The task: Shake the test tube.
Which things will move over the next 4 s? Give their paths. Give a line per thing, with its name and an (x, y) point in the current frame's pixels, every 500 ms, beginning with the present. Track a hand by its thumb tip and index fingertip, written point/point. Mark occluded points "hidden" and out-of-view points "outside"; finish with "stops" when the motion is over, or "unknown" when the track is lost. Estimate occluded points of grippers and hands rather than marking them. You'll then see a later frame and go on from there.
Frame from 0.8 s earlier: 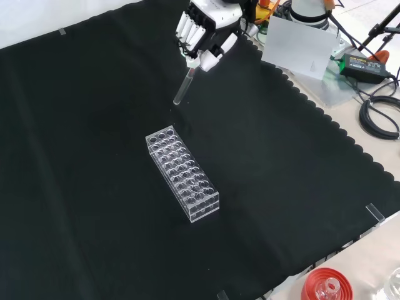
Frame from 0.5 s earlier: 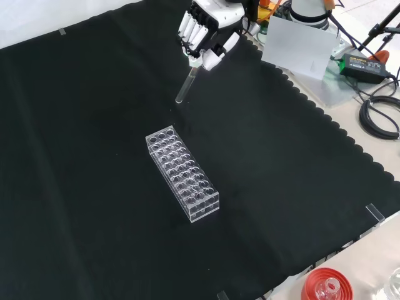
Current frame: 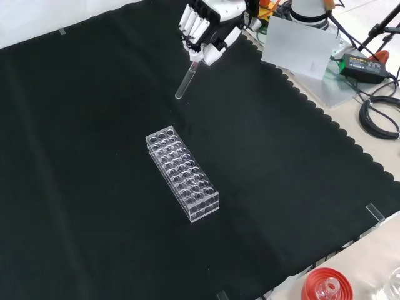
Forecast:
clear glass test tube: (189, 76) (192, 67) (199, 73) (197, 73) (200, 74) (204, 76) (207, 78) (200, 72) (204, 76)
white five-fingered robot hand: (206, 60)/(196, 58) (211, 51)/(201, 49) (218, 55)/(208, 54) (214, 58)/(204, 58) (217, 57)/(207, 58) (221, 58)/(211, 59) (225, 60)/(215, 60) (216, 55)/(206, 56) (220, 58)/(211, 58)

